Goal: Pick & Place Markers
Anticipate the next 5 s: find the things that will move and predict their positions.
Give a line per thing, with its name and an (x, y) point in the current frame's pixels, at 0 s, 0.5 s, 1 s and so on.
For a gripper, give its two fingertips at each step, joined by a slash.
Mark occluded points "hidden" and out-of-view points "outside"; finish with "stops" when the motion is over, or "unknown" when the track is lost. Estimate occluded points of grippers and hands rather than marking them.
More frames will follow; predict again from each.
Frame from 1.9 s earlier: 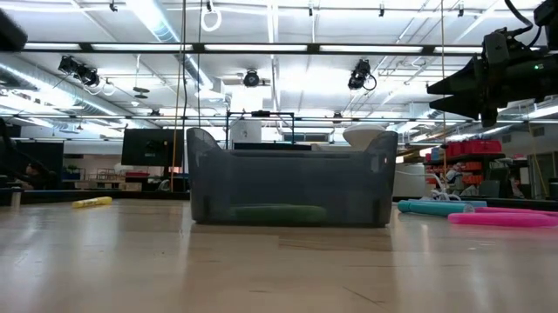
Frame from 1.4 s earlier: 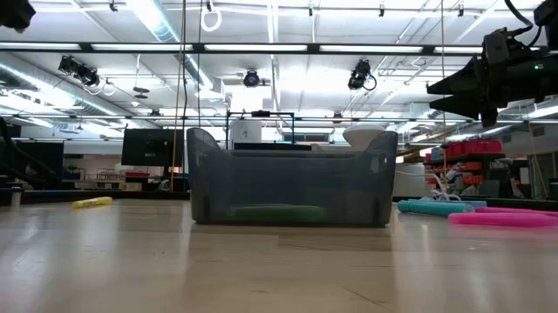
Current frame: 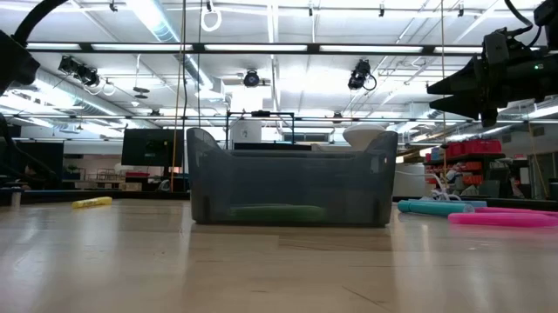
pink marker: hidden hidden hidden hidden hidden (58, 23) (101, 50) (169, 78) (226, 99) (266, 119) (280, 129)
robot's left gripper: outside outside outside outside outside outside (103, 65)/(101, 62) (170, 89)/(169, 86) (224, 104)/(224, 103) (263, 125)/(263, 124) (276, 133)/(276, 132)

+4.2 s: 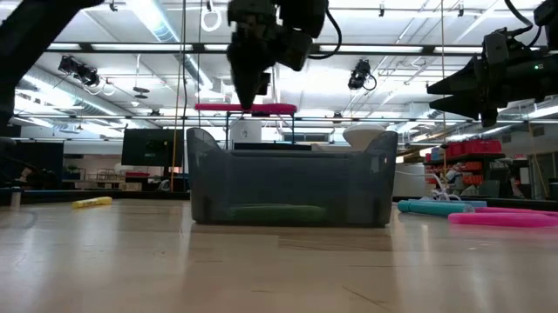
pink marker: (246, 108) (280, 127) (280, 130) hidden hidden hidden hidden hidden hidden hidden hidden
robot's left gripper: (242, 113)/(242, 111) (277, 132)/(277, 131) (278, 134)/(278, 133) (283, 168)/(283, 168) (286, 188)/(286, 188) (285, 188)/(285, 188) (285, 187)/(286, 187) (286, 156)/(290, 154) (268, 139)/(276, 136) (261, 139)/(272, 138) (248, 138)/(260, 138)

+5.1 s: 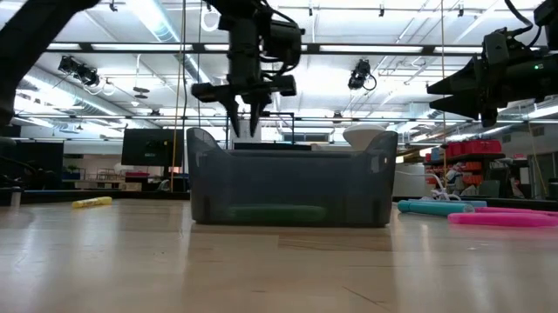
yellow marker: (92, 202) (92, 202) (92, 202) (92, 202) (92, 202) (92, 202) (92, 202) (96, 202) (109, 188) (123, 170) (138, 152)
robot's left gripper: (239, 137)/(251, 137) (191, 137)/(204, 137) (145, 145)/(160, 145) (85, 159)/(101, 161) (79, 167)/(95, 168) (77, 186)/(94, 186) (81, 199)/(97, 199) (87, 206)/(101, 207) (96, 207)/(98, 207) (119, 187)/(121, 187) (130, 154)/(132, 154)

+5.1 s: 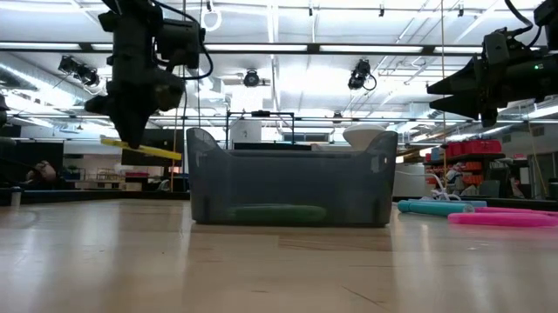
yellow marker: (141, 149) (144, 136) (163, 135) (216, 134) (262, 133) (279, 134) hidden hidden hidden hidden hidden
robot's left gripper: (131, 150)/(133, 149) (139, 139)/(139, 139) (137, 141)/(137, 141) (203, 135)/(203, 135) (255, 138)/(255, 137) (270, 137)/(270, 137) (273, 159)/(273, 159) (277, 194)/(277, 194) (278, 198)/(279, 198) (278, 198)/(279, 197) (281, 159)/(284, 158)

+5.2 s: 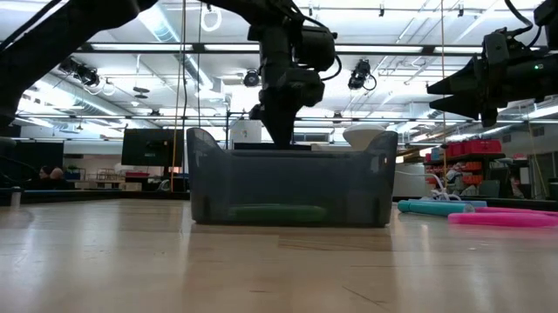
thick red marker: hidden hidden hidden hidden hidden hidden hidden hidden hidden (29, 191) (81, 151)
robot's left gripper: (281, 150)/(285, 148) (275, 148)/(282, 147) (258, 120)/(274, 118) (220, 117)/(243, 116) (160, 116)/(189, 116) (60, 127)/(99, 131) outside/(28, 165) outside outside outside (50, 172)/(64, 172)

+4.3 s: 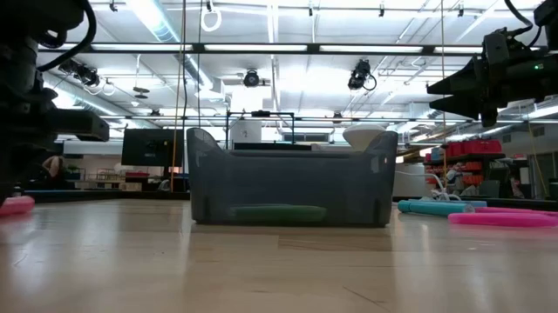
thick red marker: (9, 207) (60, 167) (107, 129) (139, 96) (129, 92) (149, 109) (206, 125) (256, 136) (274, 145) hidden hidden
robot's left gripper: outside (13, 199)/(30, 198) (108, 134)/(118, 133) (139, 103)/(138, 99) (107, 103)/(99, 98) (123, 120)/(117, 117) (188, 131)/(185, 129) (244, 141)/(243, 140) (267, 152)/(267, 152) (266, 169)/(266, 169) (264, 187)/(263, 187)

